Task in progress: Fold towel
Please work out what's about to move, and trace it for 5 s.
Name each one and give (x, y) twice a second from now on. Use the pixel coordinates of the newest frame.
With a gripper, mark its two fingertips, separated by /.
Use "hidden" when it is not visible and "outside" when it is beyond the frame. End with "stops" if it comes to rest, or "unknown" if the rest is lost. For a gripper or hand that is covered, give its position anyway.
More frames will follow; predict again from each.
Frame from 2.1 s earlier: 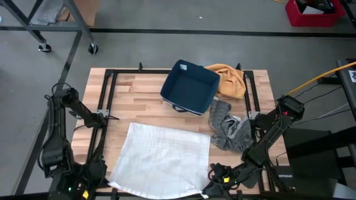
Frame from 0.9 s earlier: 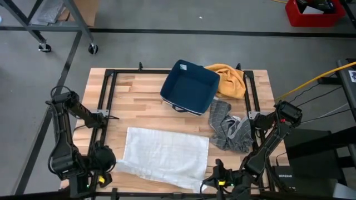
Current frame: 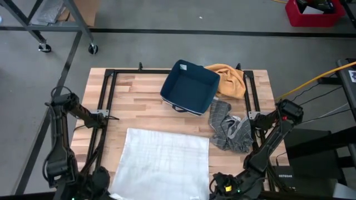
robot's left gripper: (111, 199)/(111, 199) outside outside outside (113, 183)/(113, 183) (114, 169)/(114, 169) (118, 158)/(118, 158) (123, 156)/(123, 156) (121, 156)/(121, 156) (117, 152)/(120, 155) (125, 161)/(127, 166)
robot's right gripper: outside outside outside outside outside (204, 189)/(204, 189) (206, 166)/(206, 166) (210, 157)/(210, 157) (210, 157)/(210, 156) (208, 154)/(210, 149) (206, 164)/(207, 158)

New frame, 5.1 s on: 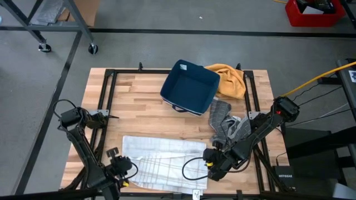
robot's left gripper: (126, 160)/(127, 165) (126, 156)/(127, 161) (128, 153)/(129, 157) (126, 150)/(127, 150) (128, 143)/(128, 143) (128, 135)/(131, 138) (130, 138)/(133, 141) (139, 137)/(140, 138) (144, 158)/(144, 158) (137, 157)/(137, 157) (133, 147)/(133, 147)
robot's right gripper: (205, 165)/(206, 159) (204, 164)/(205, 159) (204, 164)/(205, 158) (204, 164)/(205, 158) (204, 164)/(205, 158) (204, 164)/(205, 158) (204, 164)/(205, 158) (202, 161)/(203, 155) (197, 163)/(198, 156) (199, 169)/(199, 163) (196, 171)/(196, 166)

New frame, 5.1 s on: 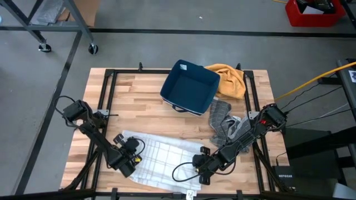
white checked towel: (162, 162) (162, 155) (160, 153) (161, 153) (158, 148) (156, 143) (154, 139) (153, 135) (151, 135) (148, 137) (147, 138)
robot's left gripper: (134, 145)/(134, 145) (137, 125)/(137, 125) (143, 119)/(143, 119) (142, 149)/(142, 149) (137, 139)/(137, 140) (134, 121)/(134, 121) (144, 130)/(144, 130) (158, 147)/(158, 147) (147, 157)/(148, 157) (144, 157)/(144, 158) (145, 162)/(144, 168)
robot's right gripper: (195, 171)/(196, 165) (192, 166)/(192, 160) (185, 163)/(185, 157) (191, 151)/(191, 145) (193, 153)/(193, 147) (184, 158)/(184, 152) (182, 152)/(181, 146) (188, 141)/(187, 135) (188, 141)/(187, 135) (188, 142)/(187, 136) (189, 145)/(184, 138)

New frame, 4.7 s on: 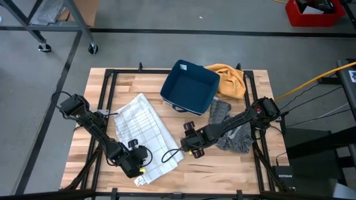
white checked towel: (147, 138) (147, 138) (147, 138) (147, 138) (147, 138) (147, 139) (146, 141) (145, 147) (148, 149) (154, 151) (155, 154)
robot's left gripper: (145, 157)/(145, 160) (143, 167)/(141, 174) (140, 165)/(137, 172) (136, 168)/(133, 174) (140, 164)/(137, 170) (140, 166)/(139, 170) (137, 171)/(137, 171) (137, 178)/(137, 178) (139, 178)/(139, 178) (143, 180)/(143, 180) (144, 180)/(144, 180)
robot's right gripper: (189, 143)/(186, 136) (185, 146)/(179, 139) (187, 149)/(180, 145) (184, 151)/(177, 146) (181, 151)/(175, 147) (180, 153)/(174, 148) (178, 154)/(176, 152) (179, 156)/(179, 156) (183, 158)/(183, 158) (190, 172)/(190, 172) (180, 164)/(180, 164)

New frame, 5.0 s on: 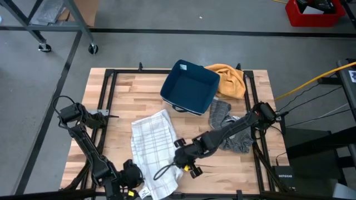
white checked towel: (155, 154) (152, 144) (154, 134) (154, 129) (153, 126) (152, 125) (150, 123) (150, 123) (149, 123) (150, 126) (153, 129)
robot's left gripper: (144, 180)/(144, 180) (143, 165)/(143, 165) (140, 148)/(140, 148) (139, 136)/(139, 136) (132, 132)/(133, 132) (126, 128)/(127, 129) (125, 126)/(126, 126) (125, 126)/(126, 126) (126, 126)/(126, 126) (126, 126)/(127, 126) (131, 129)/(131, 129)
robot's right gripper: (180, 164)/(180, 164) (171, 141)/(171, 141) (167, 124)/(167, 124) (163, 112)/(163, 112) (164, 113)/(164, 111) (164, 110)/(165, 104) (163, 115)/(163, 109) (163, 127)/(162, 121) (163, 132)/(161, 127) (164, 135)/(162, 130) (167, 140)/(166, 135)

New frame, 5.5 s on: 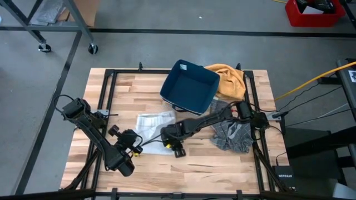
white checked towel: (155, 133) (157, 137) (158, 137) (157, 138) stops
robot's left gripper: (133, 131)/(133, 131) (134, 132)/(135, 133) (137, 137)/(140, 141) (141, 142)/(142, 146) (146, 141)/(147, 145) (148, 134)/(148, 135) (149, 118)/(150, 120) (139, 122)/(141, 126) (134, 127)/(136, 132) (126, 135)/(127, 141) (130, 151)/(130, 157)
robot's right gripper: (175, 151)/(174, 145) (176, 155)/(175, 149) (177, 155)/(176, 150) (177, 156)/(176, 151) (173, 157)/(172, 152) (172, 158)/(171, 153) (172, 159)/(171, 153) (172, 158)/(171, 153) (169, 155)/(169, 150) (167, 150)/(168, 144) (165, 164)/(167, 158)

